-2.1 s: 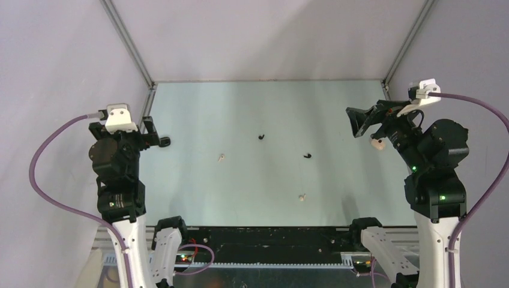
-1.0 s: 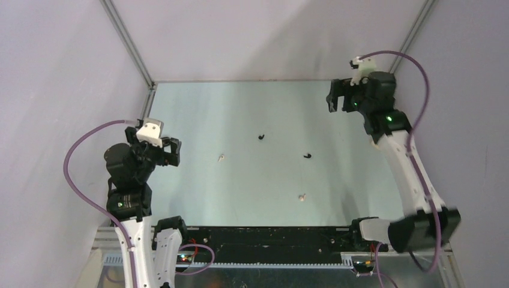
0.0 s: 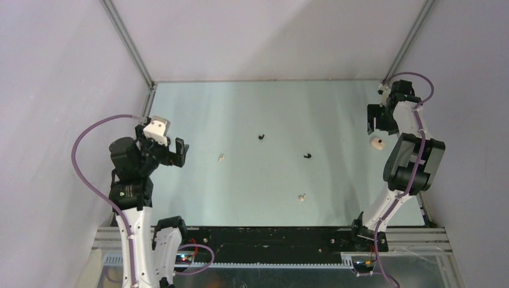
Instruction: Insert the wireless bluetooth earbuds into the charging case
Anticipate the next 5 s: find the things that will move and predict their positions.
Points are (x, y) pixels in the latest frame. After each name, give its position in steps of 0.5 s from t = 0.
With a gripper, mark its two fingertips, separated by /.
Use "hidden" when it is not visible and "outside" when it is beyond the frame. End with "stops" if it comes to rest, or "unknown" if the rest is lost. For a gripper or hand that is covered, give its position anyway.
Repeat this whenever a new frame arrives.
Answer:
cream earbud charging case: (378, 143) (378, 144) (379, 144) (377, 142) (370, 138) (358, 136) (355, 134) (354, 134) stops
robot's left gripper: (164, 136)/(188, 144) (165, 137)/(189, 145) (165, 137)/(189, 145) (165, 137)/(189, 145) (166, 137)/(189, 145) (173, 132)/(196, 142) (195, 123)/(216, 132) stops
robot's right gripper: (370, 133)/(389, 133) (365, 144)/(384, 148) (364, 144)/(384, 151) (363, 142)/(382, 147) (363, 138)/(380, 141) (339, 137)/(354, 134) (328, 126)/(344, 121) (347, 128)/(364, 131) (342, 133)/(358, 138) (332, 137)/(348, 142) (318, 132)/(336, 131)

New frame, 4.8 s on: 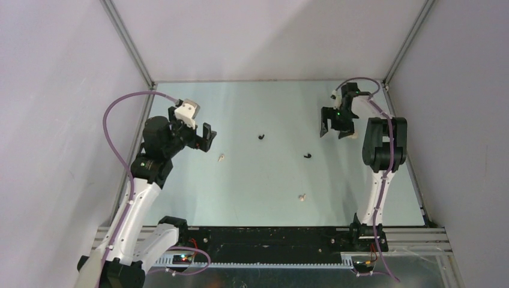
cream earbud charging case: (351, 133) (351, 133) (351, 133) (350, 133) (348, 135) (348, 136) (348, 136) (327, 132) (305, 132) stops
robot's left gripper: (194, 121)/(216, 132) (194, 121)/(216, 132) (194, 121)/(216, 132) (194, 121)/(216, 132) (194, 121)/(216, 132) (195, 121)/(216, 132) (195, 121)/(216, 131) (210, 113)/(229, 122) (236, 110)/(252, 116) (226, 109)/(244, 118) (219, 111)/(237, 121)
robot's right gripper: (321, 136)/(339, 137) (335, 111)/(353, 103) (338, 128)/(354, 123) (339, 132)/(355, 130) (338, 136)/(352, 136) (342, 138)/(352, 140) (343, 138)/(351, 140) (329, 137)/(336, 134) (307, 126)/(313, 121) (301, 125)/(311, 114) (302, 129)/(316, 123)

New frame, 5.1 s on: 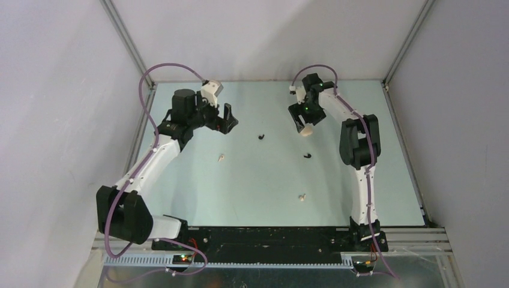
cream earbud charging case: (306, 130) (306, 130) (303, 128) (293, 130) (285, 153) (273, 166) (271, 166) (268, 172) (267, 176) (270, 177) (271, 180)
robot's left gripper: (220, 112)/(238, 121) (222, 114)/(240, 123) (232, 121)/(247, 129) (254, 120)/(262, 139) (259, 146)/(248, 173) (269, 161)/(253, 185) (269, 163)/(252, 187) (264, 157)/(253, 180) (271, 172)/(258, 191) (275, 176)/(265, 188) (275, 179)/(271, 184)
robot's right gripper: (299, 131)/(314, 125) (301, 137)/(313, 130) (299, 133)/(307, 127) (291, 139)/(292, 127) (285, 162)/(283, 153) (275, 176)/(271, 167) (273, 173)/(272, 166) (270, 184)/(269, 180) (270, 182)/(268, 177) (274, 183)/(270, 178) (274, 185)/(270, 180)

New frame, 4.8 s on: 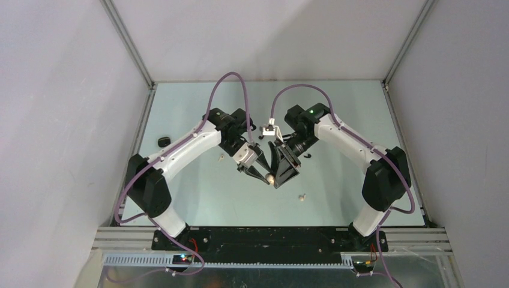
cream earbud charging case: (270, 179) (272, 184) (275, 169) (275, 165) (275, 165) (275, 165) (274, 165) (275, 165) (275, 165) (276, 158) (287, 121)
robot's left gripper: (275, 179)/(271, 184) (273, 183)/(269, 188) (274, 169)/(272, 173) (275, 164)/(274, 169) (275, 164)/(274, 169) (275, 165)/(274, 170) (274, 166)/(273, 171) (276, 166)/(275, 171) (276, 166)/(275, 171) (275, 155)/(272, 172) (274, 129)/(275, 144)
robot's right gripper: (274, 185)/(270, 180) (278, 182)/(274, 170) (285, 171)/(289, 150) (273, 164)/(277, 148) (273, 167)/(276, 154) (273, 167)/(276, 154) (274, 169)/(276, 155) (277, 170)/(279, 158) (275, 169)/(277, 160) (278, 163)/(279, 158) (288, 120)/(290, 115)

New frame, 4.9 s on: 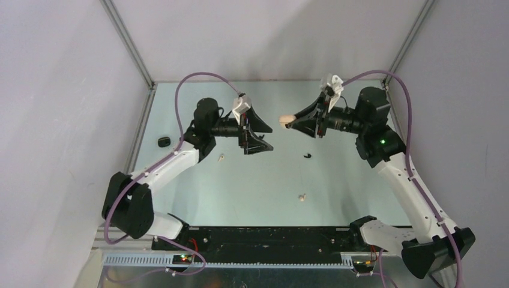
cream earbud charging case: (287, 121) (284, 117) (284, 117) (281, 119) (281, 122) (282, 135) (273, 156) (271, 165) (270, 169) stops
robot's left gripper: (272, 131)/(273, 147) (279, 117)/(274, 130) (282, 120)/(278, 131) (283, 124)/(281, 130) (283, 126)/(282, 128) (284, 137)/(284, 140) (269, 160)/(268, 164) (267, 168)/(266, 173) (269, 170)/(268, 174) stops
robot's right gripper: (288, 123)/(290, 118) (286, 116)/(287, 113) (287, 116)/(287, 114) (283, 119)/(284, 116) (282, 122)/(282, 118) (291, 130)/(296, 113) (281, 154)/(286, 141) (277, 170)/(280, 159) (273, 172)/(275, 162) (271, 175)/(272, 166) (271, 172)/(272, 168)

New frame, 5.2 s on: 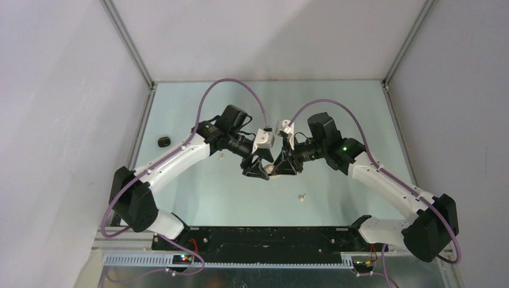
cream earbud charging case: (270, 169) (274, 157) (274, 156) (274, 157) (275, 159) (275, 160) (276, 160) (277, 161) (277, 162) stops
robot's left gripper: (274, 163)/(270, 179) (278, 157)/(274, 175) (279, 162)/(276, 174) (279, 167)/(277, 174) (279, 167)/(277, 176) (280, 166)/(277, 177) (279, 168)/(278, 173) (280, 166)/(278, 174) (280, 167)/(279, 172) (279, 168)/(277, 173) (276, 171)/(275, 176)
robot's right gripper: (272, 171)/(272, 167) (276, 159)/(277, 154) (276, 157)/(277, 153) (276, 158)/(277, 154) (277, 159)/(278, 155) (278, 161)/(278, 156) (278, 163)/(279, 158) (278, 163)/(279, 158) (279, 163)/(280, 158) (282, 161)/(284, 152) (288, 160)/(292, 142)

